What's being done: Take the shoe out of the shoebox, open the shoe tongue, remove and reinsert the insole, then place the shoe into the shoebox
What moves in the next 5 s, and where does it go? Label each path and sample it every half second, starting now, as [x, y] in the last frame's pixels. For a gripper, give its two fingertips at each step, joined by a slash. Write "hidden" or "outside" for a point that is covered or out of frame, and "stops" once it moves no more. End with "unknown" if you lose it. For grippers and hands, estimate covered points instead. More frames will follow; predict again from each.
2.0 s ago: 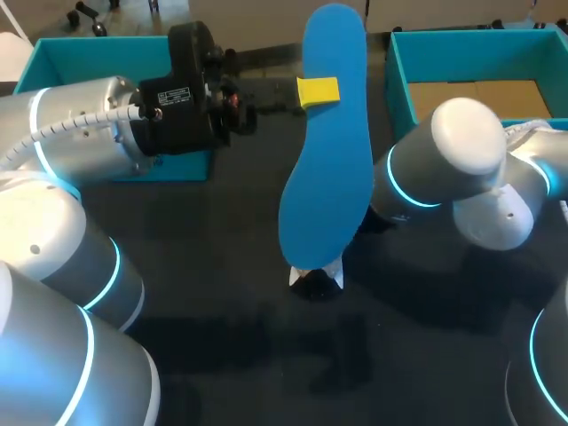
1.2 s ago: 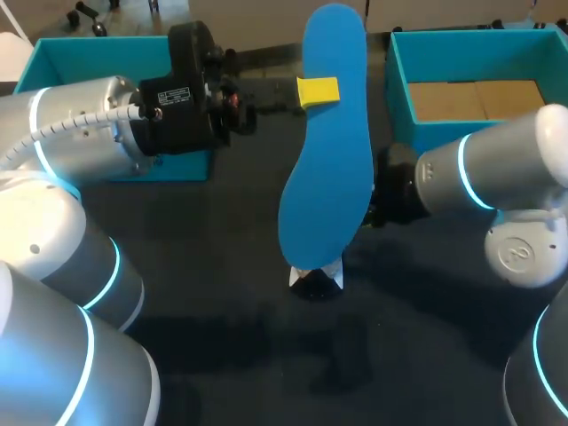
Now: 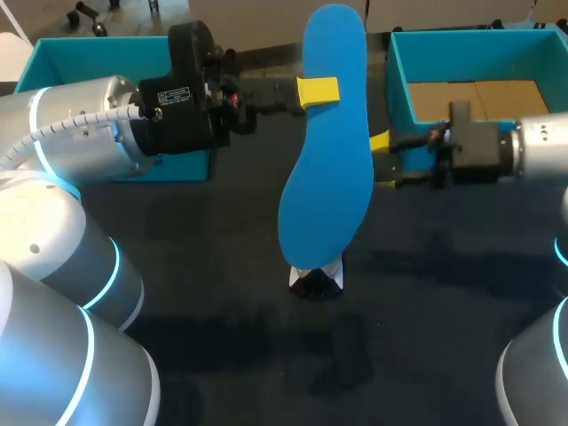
blue and black insole: [330, 148] [330, 148] [330, 148] [324, 138] [315, 129] [312, 121] [320, 116] [312, 130] [296, 153] [295, 158] [307, 160]
robot's left gripper: [337, 91]/[337, 90] [337, 91]/[337, 90] [337, 91]/[337, 90] [334, 86]/[334, 86] [315, 99]/[314, 100] [307, 100]/[306, 103] [313, 101]/[313, 105] [311, 125]/[310, 129] [287, 153]/[287, 156] [288, 162]/[288, 164] [306, 175]/[306, 177]
robot's right gripper: [367, 147]/[372, 174] [387, 128]/[380, 162] [387, 122]/[381, 157] [387, 122]/[381, 157] [387, 122]/[380, 157] [387, 122]/[381, 157] [387, 122]/[380, 157] [387, 122]/[381, 157] [387, 122]/[381, 157] [380, 125]/[373, 161] [358, 122]/[354, 162]

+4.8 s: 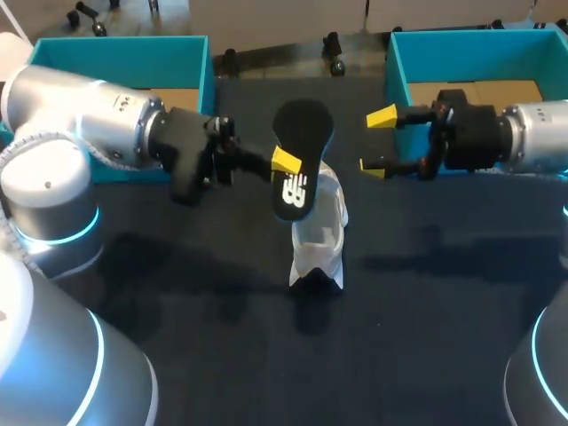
blue and black insole: [300, 156] [317, 166] [334, 167] [340, 158] [342, 158] [343, 166] [342, 173] [338, 176] [336, 172] [334, 168] [332, 166]
robot's left gripper: [298, 170]/[298, 172] [320, 185]/[319, 186] [341, 186]/[341, 187] [346, 182]/[345, 183] [334, 172]/[323, 194] [325, 161]/[298, 194] [333, 138]/[293, 170] [339, 117]/[290, 142] [343, 100]/[288, 115] [354, 96]/[296, 105] [364, 96]/[305, 101]
robot's right gripper: [366, 125]/[361, 163] [348, 124]/[346, 155] [340, 133]/[338, 154] [337, 143]/[337, 145] [341, 146]/[341, 148] [343, 157]/[343, 159] [338, 162]/[337, 164] [335, 165]/[334, 166] [333, 161]/[333, 163] [331, 157]/[331, 159] [330, 156]/[330, 158]

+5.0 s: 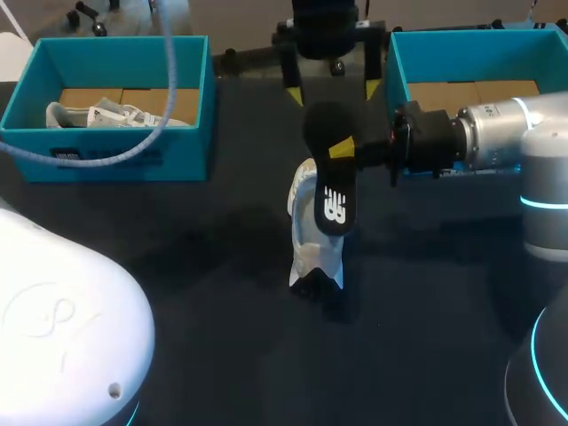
blue and black insole: [332, 166] [332, 166] [336, 166] [342, 166] [349, 167] [355, 168] [354, 167] [345, 165] [335, 163] stops
robot's left gripper: [364, 96]/[305, 101] [367, 93]/[308, 100] [358, 87]/[299, 100] [344, 85]/[288, 107] [332, 93]/[282, 122] [321, 103]/[282, 141] [316, 111]/[292, 153] [320, 110]/[311, 151] [335, 110]/[332, 145] [344, 121]/[343, 138] [340, 132]/[340, 135]
robot's right gripper: [330, 156]/[330, 158] [330, 156]/[330, 158] [333, 156]/[333, 158] [337, 155]/[337, 156] [347, 155]/[347, 157] [353, 157]/[353, 159] [352, 153]/[352, 155] [342, 153]/[342, 155] [331, 151]/[331, 153] [329, 148]/[329, 149] [330, 146]/[330, 148]

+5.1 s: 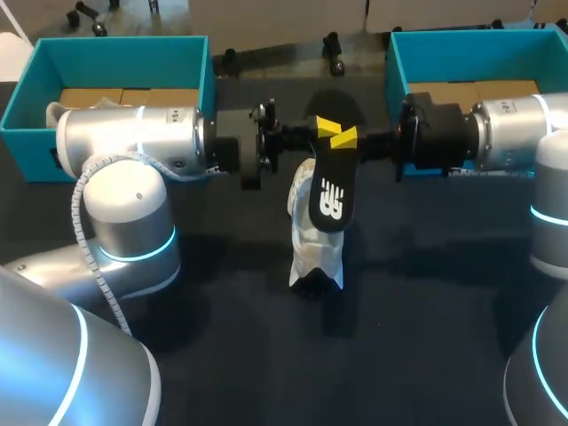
blue and black insole: [335, 159] [329, 170] [320, 183] [312, 194] [307, 201] [308, 202] [296, 200] [290, 193] [286, 190] [281, 187] [278, 185]
robot's left gripper: [340, 133]/[340, 136] [337, 144]/[337, 147] [328, 159]/[328, 163] [319, 173]/[319, 177] [316, 178]/[316, 182] [318, 181]/[318, 184] [309, 180]/[309, 184] [303, 179]/[303, 183] [295, 184]/[295, 188] [293, 191]/[293, 195] [287, 187]/[287, 191]
robot's right gripper: [330, 146]/[330, 148] [339, 139]/[343, 163] [357, 133]/[374, 160] [365, 138]/[393, 145] [363, 135]/[397, 140] [364, 138]/[396, 138] [374, 174]/[399, 147] [371, 177]/[387, 145] [377, 190]/[386, 147] [386, 208]/[384, 161] [387, 213]/[383, 165]

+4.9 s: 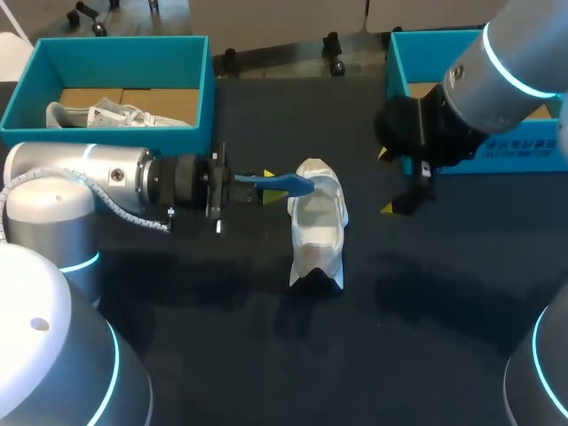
blue and black insole: [278, 185] [279, 188] [279, 191] [283, 195] [288, 199] [291, 201] [292, 202] [291, 197] [290, 198] [291, 201] [293, 202]
robot's left gripper: [287, 188]/[287, 191] [286, 194]/[286, 198] [286, 197]/[285, 200] [294, 204]/[294, 207] [295, 206]/[295, 209] [298, 207]/[298, 211] [298, 209]/[298, 212] [298, 204]/[298, 208] [297, 206]/[297, 209] [298, 209]/[298, 212] [300, 213]/[300, 216]
robot's right gripper: [387, 211]/[384, 163] [390, 225]/[385, 178] [393, 228]/[386, 183] [390, 227]/[383, 183] [389, 225]/[381, 181] [374, 232]/[365, 188] [358, 235]/[351, 191] [357, 235]/[349, 191] [357, 235]/[349, 191] [365, 237]/[357, 195] [371, 238]/[363, 196]

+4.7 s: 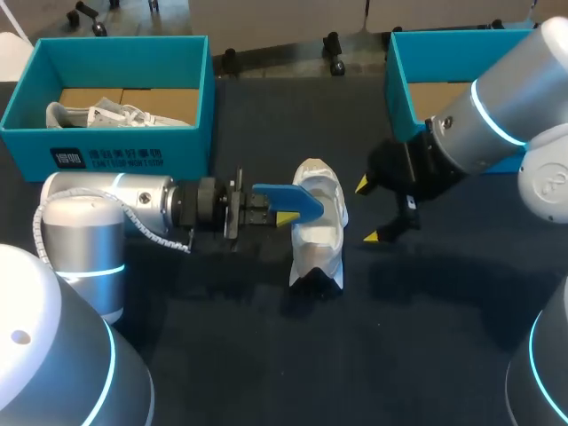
blue and black insole: [292, 202] [294, 202] [296, 202] [305, 208] [313, 216] [317, 219] [318, 223] [319, 226] [320, 229] stops
robot's left gripper: [299, 210]/[299, 214] [302, 213]/[302, 216] [306, 211]/[306, 214] [313, 215]/[313, 218] [318, 221]/[318, 224] [321, 223]/[321, 226] [320, 225]/[320, 228] [321, 225]/[321, 228] [323, 227]/[322, 230] [322, 224]/[322, 227] [325, 214]/[324, 227]

